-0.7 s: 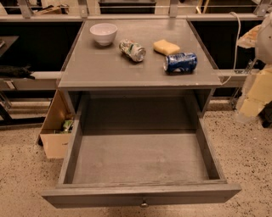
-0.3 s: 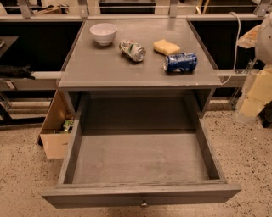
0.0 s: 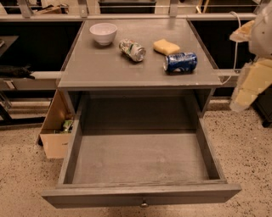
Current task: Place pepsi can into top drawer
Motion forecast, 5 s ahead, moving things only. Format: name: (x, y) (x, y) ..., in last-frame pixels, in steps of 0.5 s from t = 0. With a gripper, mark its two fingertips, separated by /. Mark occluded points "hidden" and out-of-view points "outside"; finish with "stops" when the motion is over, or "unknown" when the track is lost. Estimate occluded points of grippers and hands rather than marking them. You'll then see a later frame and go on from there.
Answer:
blue pepsi can: (180, 62) (180, 62) (180, 62) (180, 62) (180, 62) (180, 62) (180, 63) (179, 64) (178, 64) (177, 66) (172, 75)
robot gripper: (234, 109)/(230, 38) (224, 94)/(218, 35) (209, 86)/(205, 35) (192, 80)/(192, 36) (181, 78)/(185, 40) (175, 79)/(181, 46) (172, 80)/(177, 52) (171, 78)/(175, 56) (171, 75)/(174, 58) (170, 78)/(173, 60) (165, 87)/(168, 67)

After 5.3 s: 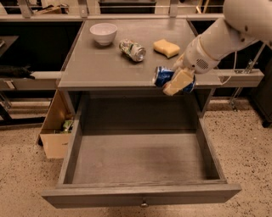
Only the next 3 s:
blue pepsi can: (174, 80) (182, 103) (186, 144) (183, 161) (181, 160) (181, 153) (181, 145)
robot gripper: (167, 93)/(170, 72) (174, 115)/(177, 98) (178, 155)/(181, 139) (175, 172)/(178, 157) (173, 170)/(177, 155) (172, 164)/(177, 147) (169, 159)/(178, 136)

